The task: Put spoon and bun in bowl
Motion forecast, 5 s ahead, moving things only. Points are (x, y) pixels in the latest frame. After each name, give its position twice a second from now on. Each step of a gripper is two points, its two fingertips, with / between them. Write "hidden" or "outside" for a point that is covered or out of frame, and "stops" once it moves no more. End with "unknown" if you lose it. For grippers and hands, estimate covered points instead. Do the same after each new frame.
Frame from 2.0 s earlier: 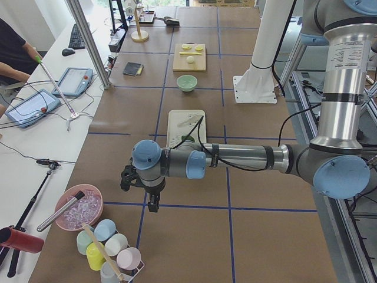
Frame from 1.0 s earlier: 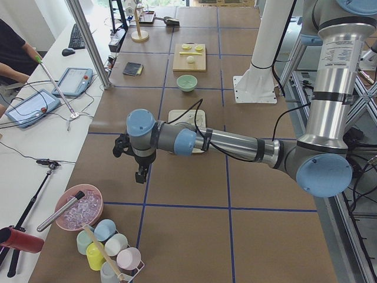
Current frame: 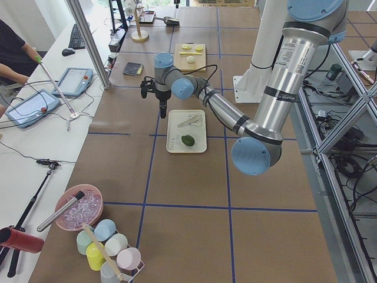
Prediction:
white spoon: (189, 121) (189, 121) (189, 121) (189, 121) (189, 121) (188, 118) (187, 114) (186, 110) (179, 97) (177, 89) (177, 83)
robot's left gripper: (162, 118)/(163, 105) (175, 117)/(173, 106) (182, 123)/(179, 112) (185, 126)/(181, 116) (187, 127)/(184, 118) (187, 126)/(185, 120) (186, 121)/(185, 119) (182, 114)/(181, 112) (176, 100)/(175, 98) (173, 87)/(172, 85) (173, 83)/(172, 81)
robot's right gripper: (177, 8)/(176, 4) (174, 13)/(174, 8) (170, 15)/(171, 11) (170, 17)/(171, 13) (170, 18)/(172, 15) (170, 18)/(171, 15) (170, 22)/(172, 18) (176, 37)/(178, 32) (186, 53)/(187, 47) (190, 60)/(191, 54) (192, 62)/(193, 57)

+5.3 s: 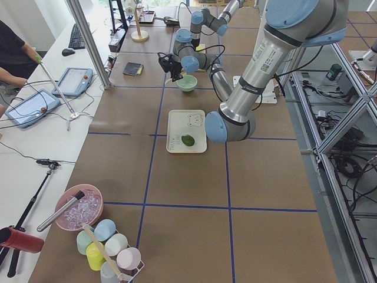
white spoon: (176, 78) (177, 75) (179, 75) (182, 80) (184, 84) stops
robot's left gripper: (174, 82)/(172, 80) (175, 78)/(173, 76) (177, 77)/(176, 76) (180, 81)/(179, 78) (183, 83)/(178, 74) (179, 83)/(176, 72) (163, 92)/(163, 82) (143, 103)/(147, 93) (126, 115)/(133, 104) (120, 127)/(128, 116) (111, 149)/(122, 136)
robot's right gripper: (192, 62)/(192, 60) (190, 58)/(190, 57) (188, 54)/(188, 53) (188, 54)/(188, 53) (187, 54)/(187, 53) (186, 54)/(186, 54) (185, 63)/(185, 62) (185, 77)/(185, 76) (186, 78)/(187, 76) (186, 78)/(187, 72) (186, 78)/(187, 72)

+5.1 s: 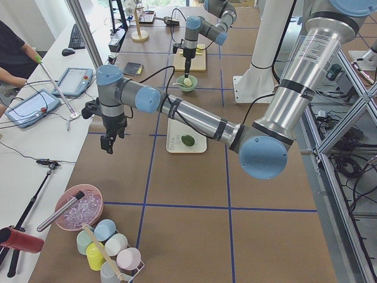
robot's left gripper: (111, 153)/(122, 139) (126, 187)/(135, 169) (138, 195)/(145, 174) (139, 195)/(146, 174) (142, 198)/(149, 177) (147, 202)/(155, 181) (153, 207)/(159, 186) stops
robot's right gripper: (186, 78)/(187, 72) (183, 70)/(184, 64) (180, 44)/(180, 37) (178, 23)/(177, 17) (185, 10)/(183, 5) (185, 9)/(183, 5) (183, 5)/(182, 1) (183, 3)/outside stops

